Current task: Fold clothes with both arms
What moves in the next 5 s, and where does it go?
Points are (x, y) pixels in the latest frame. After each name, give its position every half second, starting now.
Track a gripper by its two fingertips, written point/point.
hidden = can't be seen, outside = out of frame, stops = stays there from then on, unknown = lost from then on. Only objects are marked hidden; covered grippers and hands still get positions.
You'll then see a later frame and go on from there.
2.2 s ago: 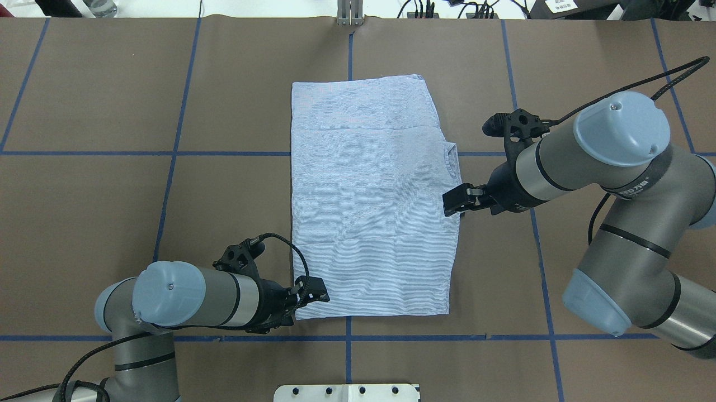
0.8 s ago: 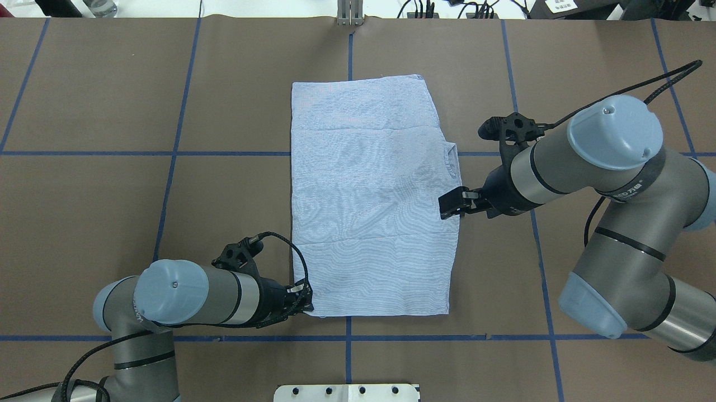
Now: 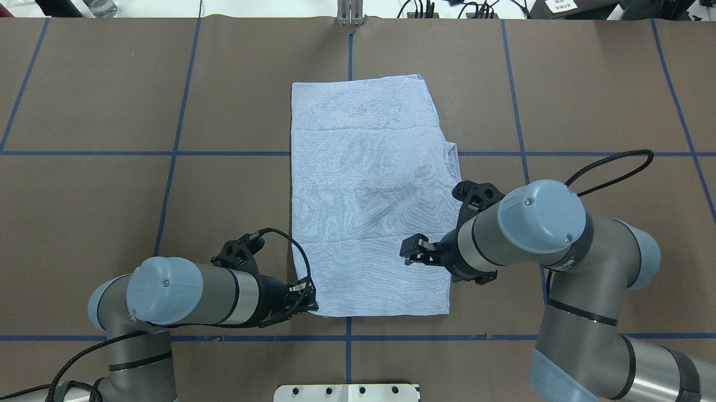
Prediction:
light blue striped shirt: (373, 199) (373, 199) (374, 199) (374, 199) (374, 199) (374, 199) (374, 199) (374, 198) (374, 201) (371, 218) (367, 236)
robot's right gripper: (410, 258)/(453, 273) (411, 288)/(454, 307) (412, 301)/(454, 319) (411, 301)/(453, 319) (406, 301)/(446, 318) (407, 299)/(447, 316) (414, 301)/(446, 315) (421, 300)/(441, 309) (427, 302)/(429, 303) (423, 297)/(425, 298) (422, 310)/(423, 311)

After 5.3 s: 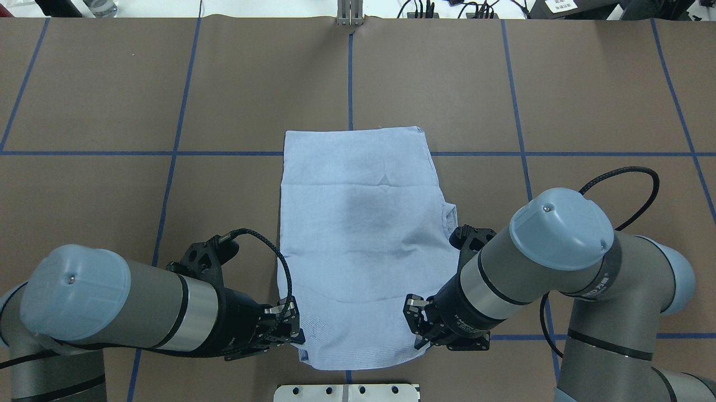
light blue striped shirt: (365, 248) (365, 258) (367, 242) (367, 229) (366, 223) (365, 214) (367, 200) (367, 195) stops
robot's left gripper: (301, 337)/(302, 336) (296, 347)/(297, 347) (298, 290)/(299, 290) (299, 227)/(300, 226) (301, 196)/(301, 196) (296, 180)/(297, 180) (292, 165)/(293, 165) (298, 160)/(299, 160) (296, 159)/(299, 158) (264, 151)/(297, 131) (199, 129)/(236, 116)
robot's right gripper: (419, 342)/(420, 343) (419, 344)/(421, 345) (407, 278)/(408, 279) (406, 238)/(407, 239) (405, 217)/(407, 218) (399, 185)/(400, 186) (403, 158)/(404, 159) (397, 150)/(398, 151) (388, 139)/(402, 149) (379, 123)/(413, 148) (395, 114)/(433, 135)

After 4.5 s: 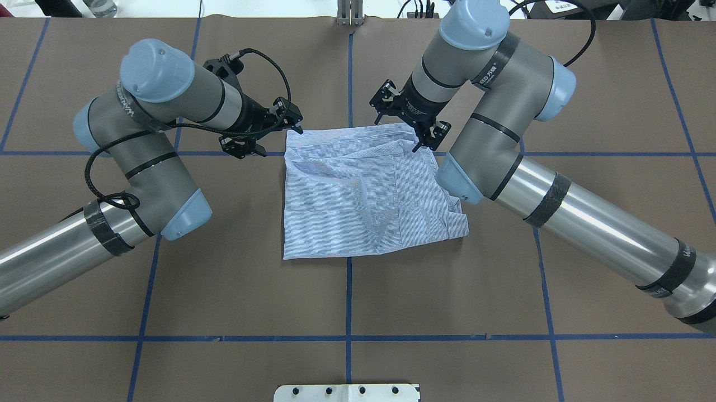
robot's left gripper: (266, 151)/(298, 132) (203, 131)/(240, 117) (71, 94)/(111, 96) outside outside outside outside outside outside stops
robot's right gripper: (379, 123)/(413, 148) (392, 115)/(430, 136) (483, 100)/(526, 108) (592, 107)/(640, 101) outside outside outside outside outside outside outside

